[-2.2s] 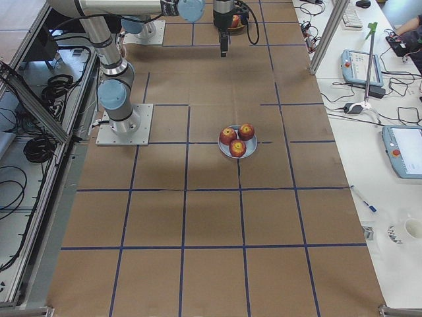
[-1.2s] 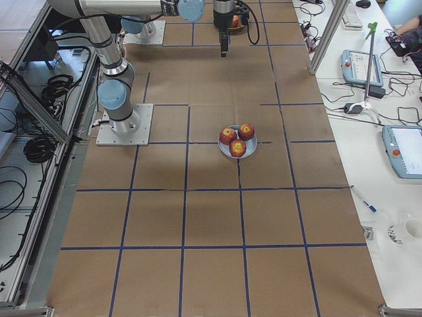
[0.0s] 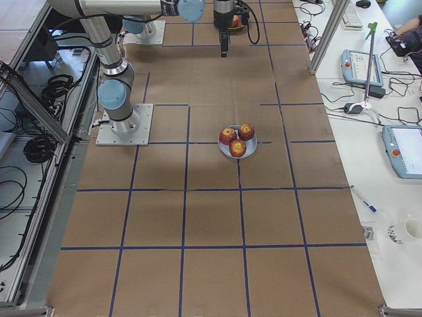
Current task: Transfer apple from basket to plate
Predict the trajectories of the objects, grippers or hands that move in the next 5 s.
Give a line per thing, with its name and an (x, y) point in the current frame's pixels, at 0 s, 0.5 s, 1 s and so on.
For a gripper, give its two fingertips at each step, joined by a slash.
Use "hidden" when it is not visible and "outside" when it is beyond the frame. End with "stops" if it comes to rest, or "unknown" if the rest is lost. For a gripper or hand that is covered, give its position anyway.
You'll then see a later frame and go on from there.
robot's left gripper: outside (241, 1)/(240, 8) (239, 4)/(237, 11) (242, 7)/(237, 14) (239, 11)/(235, 18) (237, 16)/(233, 22) (235, 19)/(231, 26) (235, 21)/(231, 27) (235, 22)/(232, 27) (237, 22)/(235, 25) (240, 24)/(238, 29)

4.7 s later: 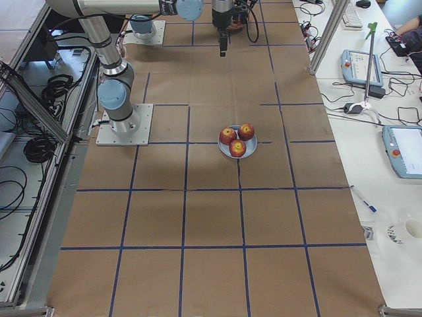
red-yellow apple: (236, 19) (236, 31) (235, 45) (232, 62) (231, 67) stops
robot's left gripper: (239, 21)/(236, 25) (239, 28)/(238, 33) (235, 47)/(235, 52) (232, 64)/(232, 69) (232, 68)/(232, 74) (233, 68)/(233, 74) (231, 68)/(231, 74) (230, 69)/(230, 75) (232, 62)/(232, 73) (234, 34)/(234, 44) outside/(224, 0)

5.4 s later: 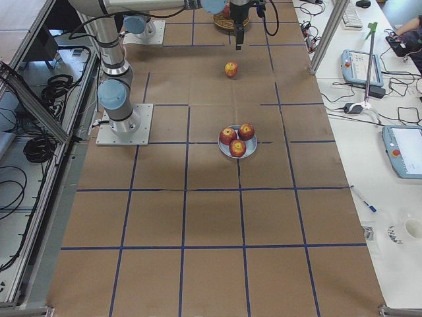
red-yellow apple: (231, 69) (231, 69) (231, 69) (231, 69) (231, 69) (231, 69) (234, 65) (238, 58) (243, 52) (244, 74) (244, 103)
robot's right gripper: (237, 37)/(238, 50) (242, 32)/(243, 43) (244, 38)/(244, 48) (243, 52)/(243, 62) (238, 61)/(238, 71) (233, 67)/(233, 77) (233, 70)/(233, 78) (235, 69)/(236, 74) (243, 54)/(244, 60) (250, 68)/(251, 75) (246, 102)/(248, 111)

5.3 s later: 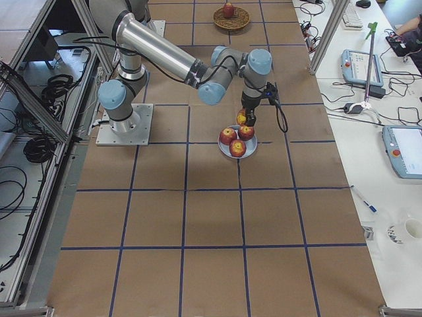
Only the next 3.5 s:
red-yellow apple: (245, 118) (243, 125) (241, 132) (241, 133) stops
robot's right gripper: (245, 116)/(246, 125) (242, 128)/(244, 137) (241, 129)/(242, 138) (241, 121)/(245, 137) (245, 97)/(249, 113) (242, 66)/(246, 81) (228, 50)/(229, 63) (222, 48)/(223, 61)

